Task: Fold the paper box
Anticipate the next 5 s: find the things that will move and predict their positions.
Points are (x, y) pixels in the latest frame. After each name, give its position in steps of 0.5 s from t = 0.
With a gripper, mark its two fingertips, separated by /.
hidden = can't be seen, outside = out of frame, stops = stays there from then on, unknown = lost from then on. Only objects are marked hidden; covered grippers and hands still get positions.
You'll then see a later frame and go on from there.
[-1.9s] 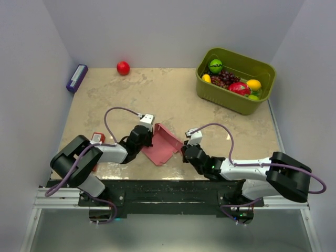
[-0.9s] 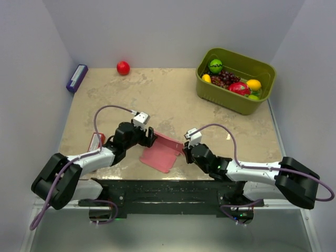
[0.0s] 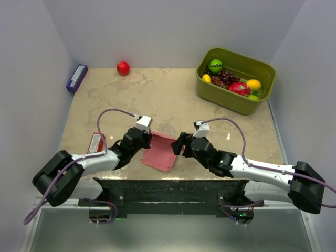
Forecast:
pink paper box: (160, 151) (161, 150) (165, 151) (168, 152) (170, 152) (172, 154) stops
robot's left gripper: (151, 135)/(151, 135) (150, 135)/(150, 135) (154, 136)/(154, 136) (156, 137)/(156, 137) (155, 138)/(163, 139) (157, 142)/(169, 149) (138, 135)/(151, 138) (141, 143)/(151, 145) (149, 141)/(157, 145) (153, 141)/(160, 146) (156, 139)/(161, 144)
robot's right gripper: (172, 144)/(185, 144) (164, 140)/(172, 146) (164, 139)/(171, 146) (174, 133)/(176, 137) (176, 135)/(176, 135) (179, 137)/(179, 137) stops

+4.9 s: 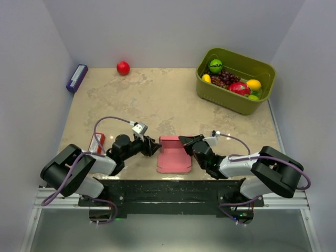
pink paper box: (174, 154) (174, 153) (174, 151) (172, 150) (171, 150) (168, 150) (164, 151) (161, 151) stops
robot's left gripper: (155, 140)/(161, 144) (157, 139)/(161, 142) (160, 137)/(164, 139) (159, 136)/(162, 138) (159, 134)/(159, 134) (158, 132)/(158, 132) (152, 135)/(153, 136) (153, 138)/(153, 138) (151, 134)/(152, 134) stops
robot's right gripper: (180, 137)/(180, 137) (180, 137)/(180, 137) (180, 136)/(180, 136) (179, 136)/(179, 136) (177, 137)/(177, 137) (181, 136)/(185, 139) (188, 143)/(201, 144) (181, 150)/(191, 148) (180, 151)/(180, 151) stops

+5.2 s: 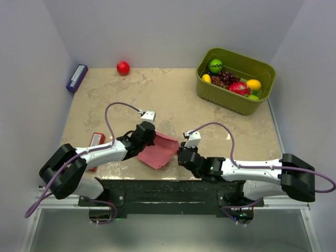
pink paper box: (159, 150) (159, 151) (159, 151) (159, 151) (158, 151) (159, 152) (160, 155) stops
robot's left gripper: (150, 134)/(150, 134) (149, 136)/(150, 136) (145, 136)/(158, 139) (135, 129)/(148, 130) (141, 126)/(152, 128) (149, 128)/(156, 129) (153, 135)/(160, 137) (148, 134)/(156, 136) (148, 137)/(155, 138) (150, 136)/(155, 136) (152, 136)/(155, 136)
robot's right gripper: (178, 151)/(178, 151) (179, 152)/(179, 152) (182, 150)/(182, 150) (180, 152)/(181, 151) (177, 152)/(188, 149) (179, 156)/(185, 154) (180, 156)/(185, 155) (183, 148)/(193, 147) (171, 141)/(181, 141) stops

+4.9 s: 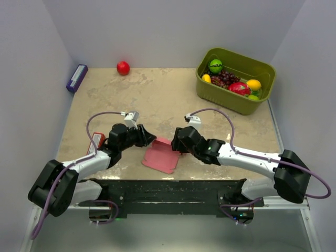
pink paper box: (162, 155) (161, 154) (161, 152) (162, 147) (162, 147) (162, 146) (160, 147) (160, 148) (161, 148) (160, 148) (158, 149)
robot's left gripper: (152, 136)/(155, 136) (150, 136)/(156, 137) (154, 150)/(158, 152) (160, 162)/(164, 163) (162, 161)/(166, 163) (162, 162)/(166, 163) (164, 162)/(167, 163) stops
robot's right gripper: (172, 143)/(181, 143) (173, 143)/(184, 144) (182, 151)/(191, 151) (179, 155)/(189, 153) (175, 162)/(185, 160) (185, 157)/(190, 156) (176, 158)/(184, 156) (177, 153)/(183, 151) (182, 149)/(183, 148) (180, 144)/(181, 143) (174, 143)/(177, 141)

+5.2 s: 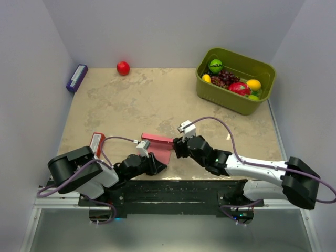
pink paper box: (156, 150) (152, 153) (152, 155) (152, 156) (152, 156) (151, 156) (150, 160) (149, 164) (149, 162) stops
robot's left gripper: (164, 165)/(167, 165) (166, 165)/(168, 166) (167, 166)/(169, 166) (167, 166)/(170, 166) (167, 166)/(170, 166) (167, 166)/(169, 166) (167, 166)/(170, 166) (167, 166)/(170, 166) (165, 167)/(171, 170) (161, 152)/(171, 158) (125, 138)/(141, 137)
robot's right gripper: (173, 145)/(182, 140) (161, 138)/(171, 136) (158, 141)/(166, 139) (155, 141)/(164, 139) (156, 141)/(163, 139) (155, 141)/(164, 139) (152, 142)/(160, 141) (150, 144)/(156, 144) (152, 141)/(163, 141) (161, 136)/(172, 136) (157, 146)/(166, 145)

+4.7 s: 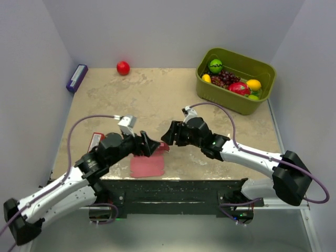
robot's left gripper: (146, 139)/(160, 143) (126, 143)/(140, 141) (129, 145)/(137, 143) (131, 145)/(135, 144) (132, 145)/(134, 144) (132, 144)/(134, 144) (133, 144)/(135, 144) (133, 144)/(134, 144) (132, 144)/(134, 144) (132, 144)/(133, 144) (134, 143)/(136, 143)
robot's right gripper: (162, 138)/(172, 138) (156, 148)/(166, 147) (152, 143)/(161, 141) (151, 145)/(160, 144) (150, 144)/(159, 143) (152, 145)/(161, 144) (154, 147)/(163, 147) (151, 144)/(158, 144) (152, 143)/(156, 144) (152, 137)/(152, 137) (150, 138)/(157, 141)

